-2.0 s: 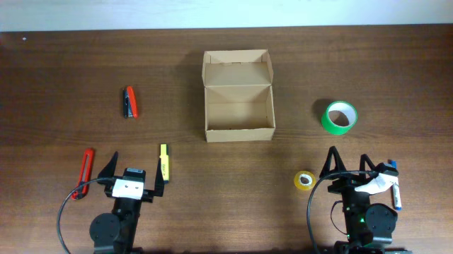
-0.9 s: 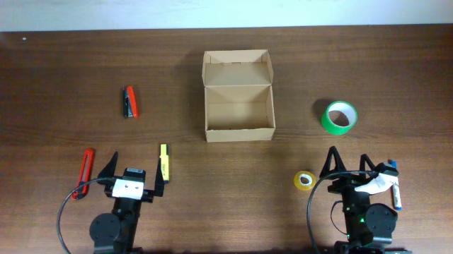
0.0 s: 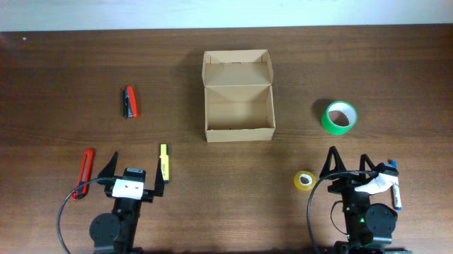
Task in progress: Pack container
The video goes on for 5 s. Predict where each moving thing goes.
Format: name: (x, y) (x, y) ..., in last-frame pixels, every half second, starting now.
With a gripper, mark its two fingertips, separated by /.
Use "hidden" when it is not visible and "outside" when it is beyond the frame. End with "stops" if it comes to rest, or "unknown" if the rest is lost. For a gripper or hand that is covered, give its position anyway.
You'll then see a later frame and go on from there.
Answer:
green tape roll: (339, 118) (339, 118) (339, 118) (339, 118) (339, 118) (339, 118) (339, 118) (339, 118) (339, 119) (335, 47) (254, 79)
robot's left gripper: (119, 154)/(158, 159) (119, 154)/(158, 159) (101, 131)/(145, 133) (107, 69)/(147, 75) (118, 79)/(153, 85) (120, 86)/(155, 92) (129, 87)/(163, 95) stops
robot's right gripper: (333, 148)/(362, 155) (333, 148)/(362, 155) (339, 129)/(376, 135) (329, 88)/(364, 88) (329, 99)/(356, 107) (327, 112)/(352, 117) (310, 116)/(336, 116) (313, 119)/(332, 120) (323, 120)/(323, 120) (308, 48)/(308, 48) (236, 86)/(237, 85)

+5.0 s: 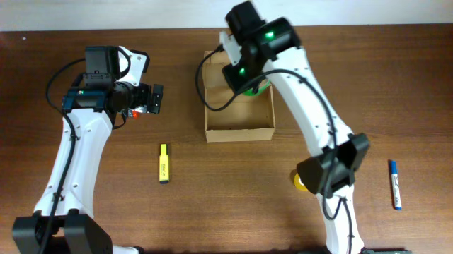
green tape roll: (254, 79) (250, 108) (257, 107) (257, 110) stops
robot's right gripper: (236, 86)/(237, 85) (236, 114)/(236, 114) (245, 111)/(245, 111) (240, 117)/(251, 112) (248, 86)/(265, 78) (359, 131)/(399, 134) (378, 147)/(410, 158) (390, 161)/(425, 168) (390, 173)/(422, 184) (380, 183)/(404, 187) (384, 183)/(396, 186)

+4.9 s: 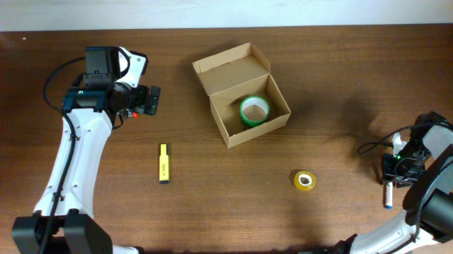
blue and white marker: (389, 183) (389, 174) (394, 149) (340, 67) (282, 67) (274, 81) (261, 103) (257, 110) (253, 104) (253, 111) hidden
robot's right gripper: (383, 183)/(396, 186) (390, 183)/(391, 183) (393, 152)/(393, 152) (336, 51)/(337, 51) (275, 63)/(275, 63) (272, 77)/(272, 77) (259, 108)/(259, 108) (260, 118)/(260, 118) (253, 99)/(253, 99) (253, 114)/(253, 114) (252, 131)/(253, 114)

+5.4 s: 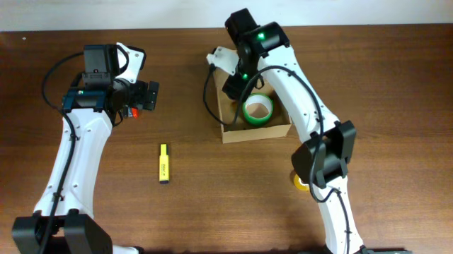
small yellow tape roll: (304, 181) (304, 181) (304, 181) (304, 181) (306, 180) (307, 148) (319, 86) (282, 99) (259, 107) stops
robot's right gripper: (232, 96)/(242, 76) (327, 97)/(345, 93) (315, 167)/(335, 168) (310, 183)/(330, 187) (309, 182)/(322, 185) (317, 151)/(317, 151) (329, 86)/(329, 86) (276, 87)/(276, 86) (262, 98)/(263, 98) (258, 105)/(264, 98) (267, 69)/(275, 63)

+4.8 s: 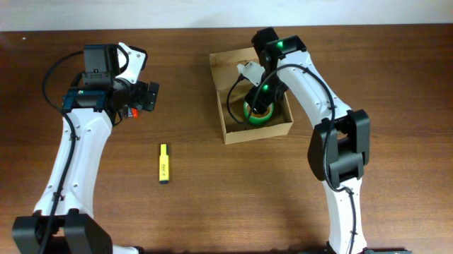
red and black stapler: (130, 102) (130, 102) (130, 102) (130, 102) (130, 102) (130, 103) (129, 104) (129, 104) (170, 95) (221, 85) (251, 88)
robot's left gripper: (118, 82)/(153, 92) (114, 88)/(150, 98) (91, 113)/(127, 114) (117, 108)/(146, 104) (114, 112)/(142, 107) (123, 112)/(135, 110) (119, 116)/(136, 116) (128, 108)/(135, 108) (134, 82)/(141, 83) (202, 62)/(208, 67) (246, 97)/(248, 105)
robot's right gripper: (255, 111)/(271, 95) (330, 70)/(349, 65) (366, 104)/(408, 111) (364, 104)/(405, 111) stops

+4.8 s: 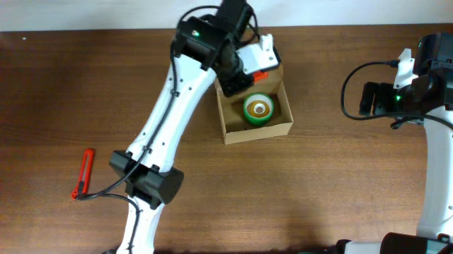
red and black stapler: (251, 78) (250, 104) (251, 118) (238, 125) stops
yellow highlighter: hidden (164, 164) hidden (164, 164) hidden hidden (164, 163) (163, 158) (170, 129) (187, 80) (219, 102)
robot's left gripper: (245, 78)/(248, 86) (246, 102)/(248, 109) (249, 116)/(250, 123) (238, 115)/(242, 129) (211, 53)/(225, 67) (135, 122)/(153, 123) (155, 163)/(171, 162) (161, 160)/(166, 159) (170, 120)/(175, 121) (197, 72)/(200, 76) (242, 110)/(243, 115)

